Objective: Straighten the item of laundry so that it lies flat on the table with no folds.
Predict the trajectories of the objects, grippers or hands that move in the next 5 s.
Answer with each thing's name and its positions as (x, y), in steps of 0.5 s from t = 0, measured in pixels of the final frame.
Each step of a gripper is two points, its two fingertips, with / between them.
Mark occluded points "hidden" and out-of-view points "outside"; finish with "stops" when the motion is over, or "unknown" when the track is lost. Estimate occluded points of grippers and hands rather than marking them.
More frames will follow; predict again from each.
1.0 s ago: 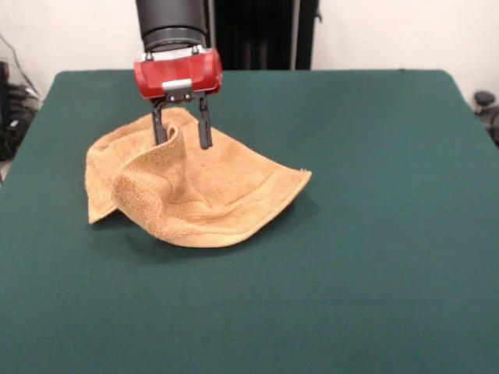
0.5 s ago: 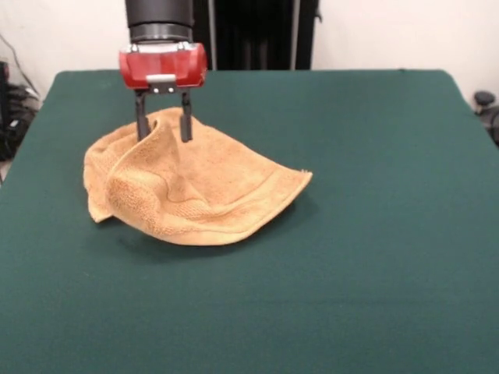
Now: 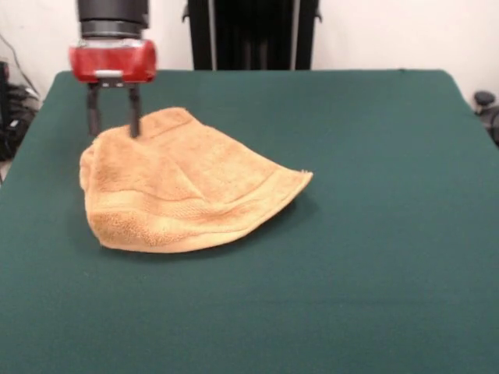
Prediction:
orange towel: (180, 184) (179, 185) (179, 185) (182, 185) (188, 183) (194, 184) (196, 184) (199, 182) (174, 182) (134, 173) (131, 182)
gripper: (130, 134)/(103, 134) (66, 134)/(42, 132) (64, 139)/(38, 137) (102, 154)/(77, 154) (139, 172)/(116, 174) (145, 177)/(131, 178) (140, 178)/(140, 178) (147, 165)/(147, 165) (111, 134)/(111, 134) (63, 112)/(63, 112) (55, 111)/(37, 104)

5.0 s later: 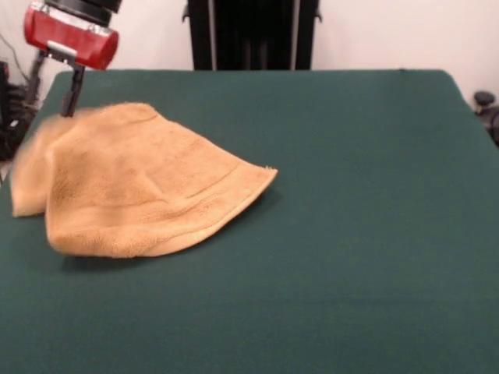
orange towel: (131, 182) (135, 187) (135, 187) (135, 187) (137, 185) (148, 176) (163, 170) (171, 167) (174, 167) (162, 175) (143, 184)
gripper: (55, 111)/(37, 104) (11, 99)/outside outside outside (22, 164)/(3, 164) (121, 157)/(105, 156) (155, 147)/(137, 146) (168, 140)/(151, 140) (180, 138)/(162, 139) (182, 114)/(157, 122) (202, 78)/(172, 87)

